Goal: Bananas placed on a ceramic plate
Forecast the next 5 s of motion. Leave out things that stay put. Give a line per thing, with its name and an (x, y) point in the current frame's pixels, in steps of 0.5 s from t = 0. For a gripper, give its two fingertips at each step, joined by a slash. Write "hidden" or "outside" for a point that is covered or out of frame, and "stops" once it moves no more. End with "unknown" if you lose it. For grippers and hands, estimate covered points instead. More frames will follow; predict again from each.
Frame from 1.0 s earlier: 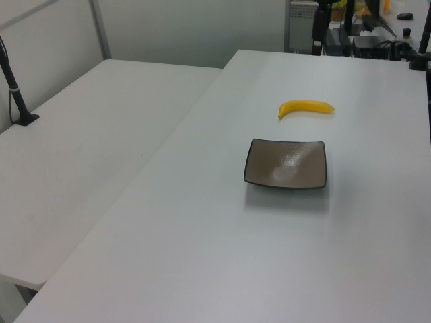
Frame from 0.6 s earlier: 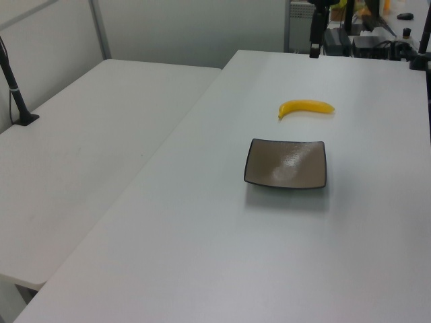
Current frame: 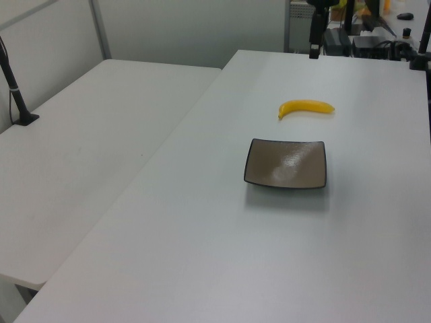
yellow banana: (306, 107) (306, 107) (306, 107) (306, 107) (306, 107) (306, 107) (306, 107) (306, 107) (306, 107) (304, 106) (306, 95)
gripper: (318, 46)/(314, 58) (321, 42)/(315, 53) (324, 27)/(318, 36) (331, 33)/(327, 42) (324, 50)/(319, 60) (318, 73)/(314, 83) (312, 89)/(306, 101) (313, 100)/(307, 113) (310, 103)/(306, 113) (308, 105)/(306, 110) (310, 94)/(308, 98)

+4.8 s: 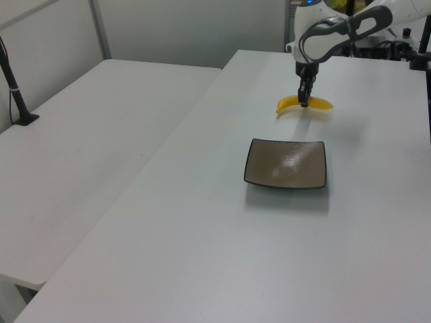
yellow banana: (304, 102) (309, 85) (313, 75) (317, 84) (309, 109) (292, 136) (282, 156) (280, 165) stops
gripper: (308, 101)/(306, 106) (311, 81)/(309, 85) (317, 75)/(315, 77) (318, 93)/(316, 93) (315, 117)/(312, 115) (301, 147)/(295, 145) (294, 164)/(287, 162) (298, 166)/(286, 164) (304, 145)/(285, 142) (322, 86)/(308, 89) (344, 50)/(332, 58)

